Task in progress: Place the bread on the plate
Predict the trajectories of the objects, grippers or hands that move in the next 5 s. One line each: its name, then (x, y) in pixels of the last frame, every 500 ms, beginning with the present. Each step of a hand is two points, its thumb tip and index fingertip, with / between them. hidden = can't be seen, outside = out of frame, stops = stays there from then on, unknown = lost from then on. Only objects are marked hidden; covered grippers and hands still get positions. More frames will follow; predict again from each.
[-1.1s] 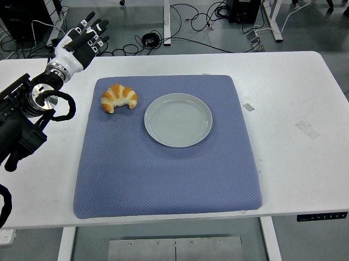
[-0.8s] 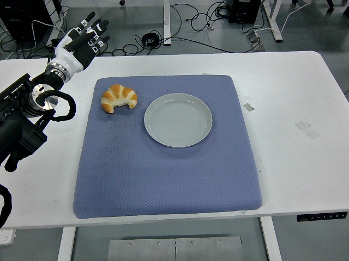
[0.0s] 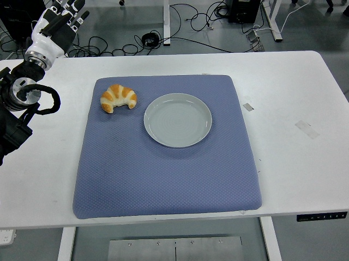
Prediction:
croissant: (119, 98) (119, 98) (119, 98) (119, 98) (119, 98) (119, 98) (119, 98) (119, 98) (121, 97) (133, 88) (163, 99)
white and black robot hand: (82, 2)/(64, 0) (88, 6)/(71, 0) (111, 23)/(95, 1) (123, 51)/(110, 12) (116, 92)/(114, 54) (112, 100)/(115, 62) (119, 106)/(122, 70) (123, 107)/(126, 74) (125, 104)/(129, 87) (136, 95)/(142, 78) (165, 107)/(173, 90)

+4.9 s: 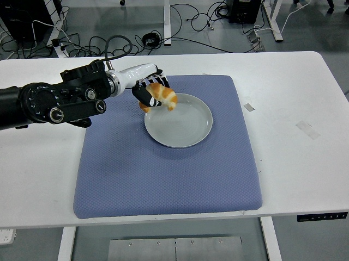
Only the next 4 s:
croissant: (158, 97) (185, 112) (182, 108) stops
white and black robot hand: (161, 104)/(168, 87) (187, 120)/(197, 103) (184, 116)/(194, 97) (179, 119)/(193, 86) (173, 86)/(182, 46) (129, 32)/(124, 0) (114, 22)/(96, 0) (104, 20)/(84, 0) (103, 18)/(82, 0)

